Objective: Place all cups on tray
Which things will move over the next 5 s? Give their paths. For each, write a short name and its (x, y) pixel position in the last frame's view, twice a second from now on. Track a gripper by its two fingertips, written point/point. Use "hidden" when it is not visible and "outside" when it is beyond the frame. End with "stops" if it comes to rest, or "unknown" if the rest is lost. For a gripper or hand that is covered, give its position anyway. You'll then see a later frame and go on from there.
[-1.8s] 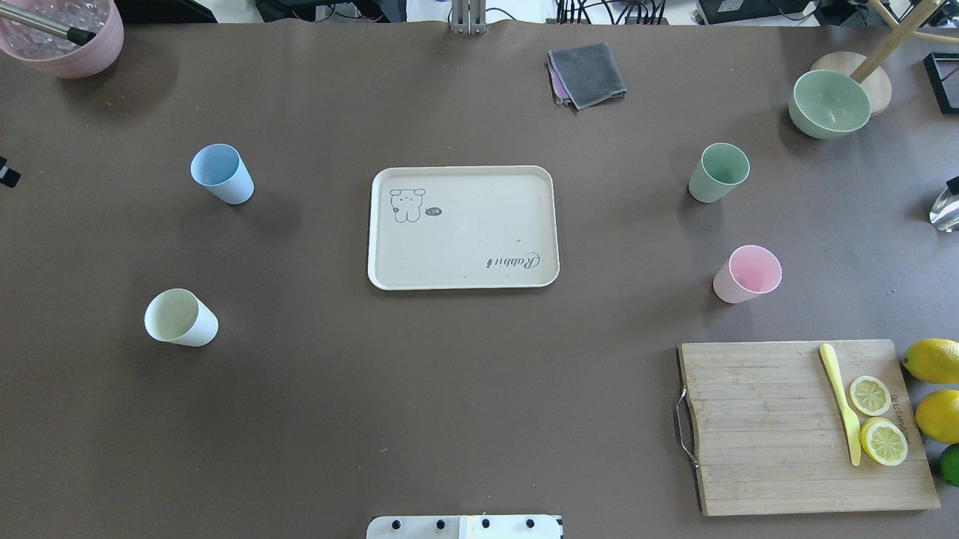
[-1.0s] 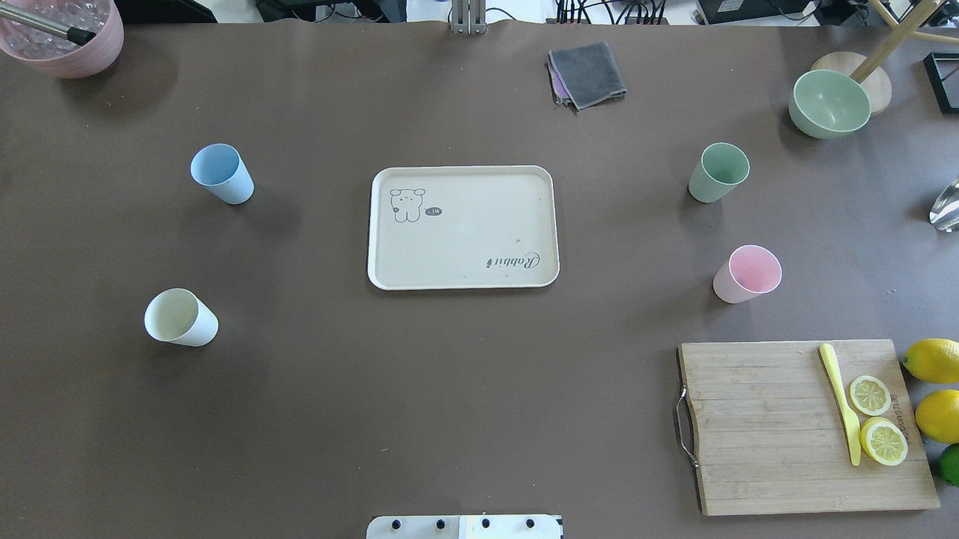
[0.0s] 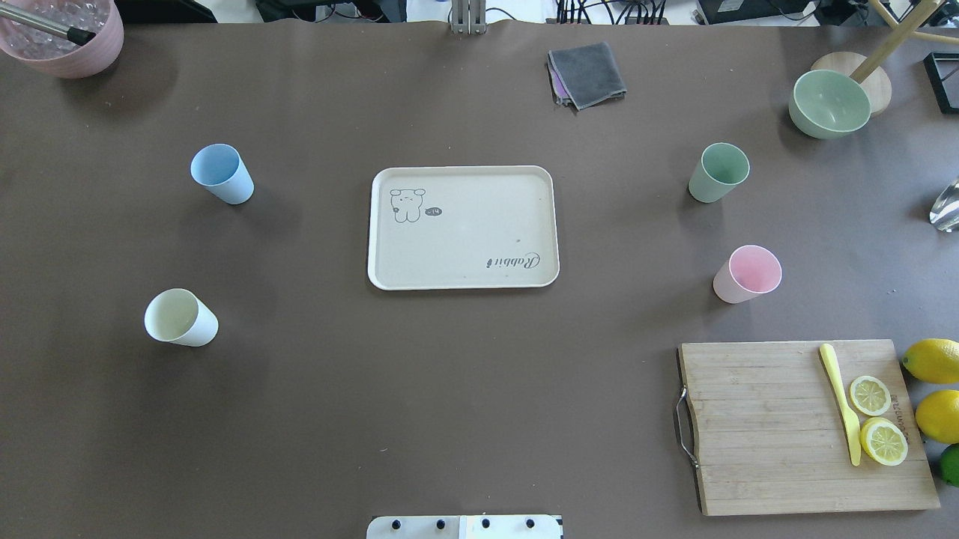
pink cup: (746, 274) (746, 274) (746, 274) (746, 274) (746, 274) (746, 273) (724, 261) (650, 232) (579, 218) (549, 224) (537, 227)
cream cup: (181, 317) (181, 317) (181, 317) (181, 317) (181, 317) (181, 317) (181, 317) (181, 317) (181, 317) (185, 314) (227, 295)
robot's left gripper: outside outside outside outside outside outside outside/(52, 181) (100, 255)/(154, 251) (125, 309)/(177, 311) (148, 318)/(173, 320) (203, 299)/(204, 299)
robot's right gripper: outside (907, 194)/outside (808, 220)/(862, 214) (771, 246)/(822, 239) (762, 261)/(811, 254) (761, 267)/(790, 262) (752, 261)/(753, 261) (664, 226)/(666, 226) (602, 218)/(603, 218) (569, 228)/(570, 228) (557, 229)/(561, 229)

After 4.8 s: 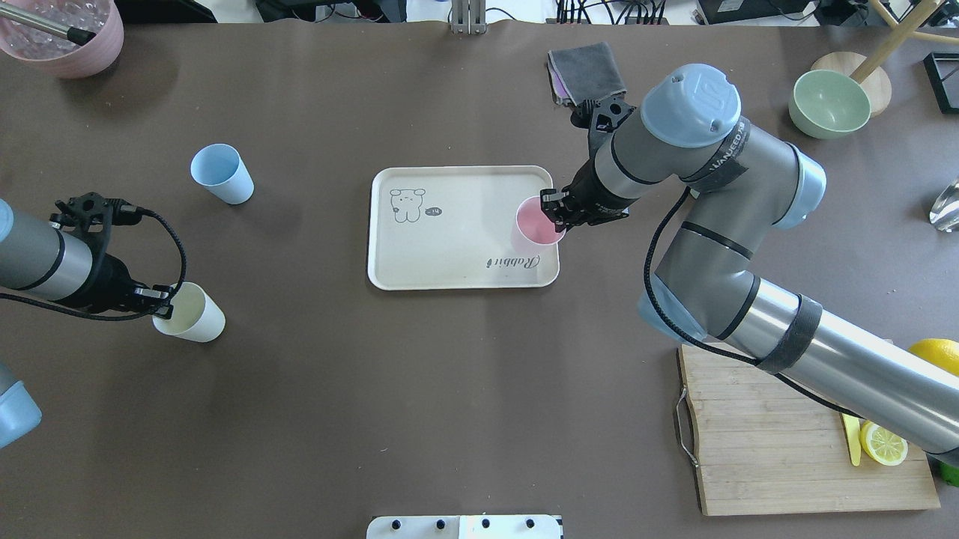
cream cup: (189, 311) (271, 275) (353, 239) (399, 225) stops
green cup: hidden hidden hidden (719, 172) (719, 172) (713, 169) (685, 158) (629, 146) (590, 159) (550, 171) (530, 179)
blue cup: (222, 174) hidden hidden hidden hidden hidden (222, 174) (222, 174) (222, 174) (222, 174) (242, 164)
robot's left gripper: (173, 313)/(177, 313) (259, 269)/(261, 269) (354, 224)/(356, 224) (381, 223)/(384, 223) (360, 220)/(407, 217) (346, 205)/(398, 202) (277, 178)/(329, 179) (171, 160)/(222, 167) (155, 164)/(205, 171) (181, 171)/(226, 177) (206, 171)/(226, 173)
robot's right gripper: (560, 229)/(561, 229) (553, 218)/(582, 220) (619, 174)/(672, 178) (717, 157)/(770, 157) (733, 160)/(785, 161) (729, 166)/(775, 167) (717, 168)/(725, 168) (632, 147)/(634, 147) (557, 173)/(559, 173) (553, 182)/(554, 183) (543, 176)/(565, 179)

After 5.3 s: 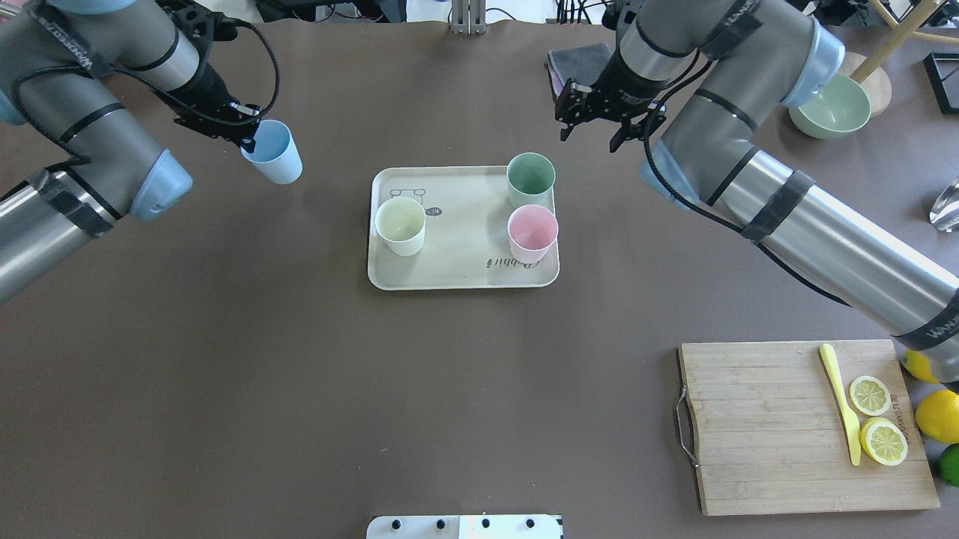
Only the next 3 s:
blue cup: (271, 151) (373, 161) (396, 175) stops
robot's left gripper: (258, 152)/(259, 152) (359, 161)/(361, 161) (364, 160)/(390, 160) (249, 137)/(303, 137) (64, 142)/(119, 156) outside/(9, 200) outside/(5, 206)
robot's right gripper: (569, 140)/(615, 149) (664, 128)/(716, 132) (683, 130)/(734, 134) (748, 114)/(801, 116) (888, 126)/(940, 119) (955, 159)/outside outside

